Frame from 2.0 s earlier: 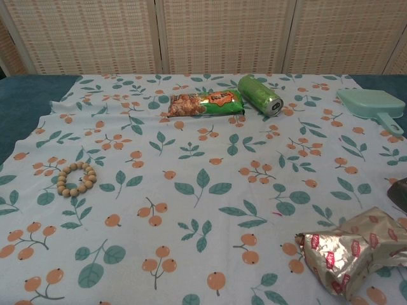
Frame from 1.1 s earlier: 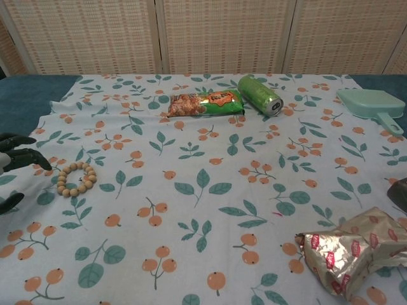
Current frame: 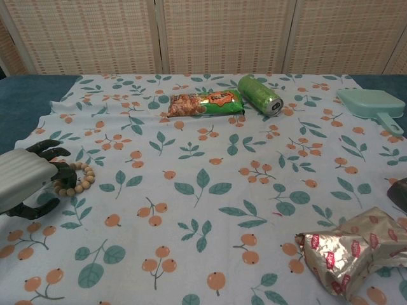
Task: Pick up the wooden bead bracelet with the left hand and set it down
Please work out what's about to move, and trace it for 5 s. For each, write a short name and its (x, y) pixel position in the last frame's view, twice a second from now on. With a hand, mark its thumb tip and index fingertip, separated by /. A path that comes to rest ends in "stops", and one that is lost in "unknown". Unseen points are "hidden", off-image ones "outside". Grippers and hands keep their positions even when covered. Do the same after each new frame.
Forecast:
wooden bead bracelet: (74, 179) (71, 179) (64, 180) (56, 160) (40, 131) (68, 104) (57, 70) (45, 78) (53, 101) (56, 109) (55, 111)
left robot hand: (58, 201)/(72, 187) (57, 200)/(65, 187) (57, 194)/(59, 185) (59, 153)/(61, 147) (43, 118)/(44, 113) (64, 93)/(65, 89) (41, 61)/(54, 57) (30, 64)/(51, 65) (43, 73)/(61, 92) (48, 83)/(61, 100) (48, 89)/(60, 101)

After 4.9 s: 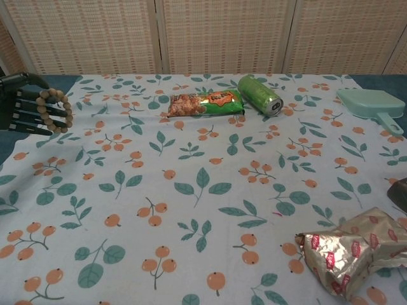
wooden bead bracelet: (55, 111) (57, 112) (59, 113) (60, 114) (62, 116) (64, 117) (67, 118) (70, 118) (65, 119) (80, 153) (94, 171)
left robot hand: (48, 88)/(60, 101) (48, 93)/(61, 102) (50, 98)/(62, 103) (49, 95)/(62, 104) (49, 89)/(64, 107) (56, 96)/(65, 107) (52, 104)/(67, 109) (58, 106)/(68, 109) (53, 93)/(69, 110) (74, 149)/(81, 148) (70, 159)/(83, 132)

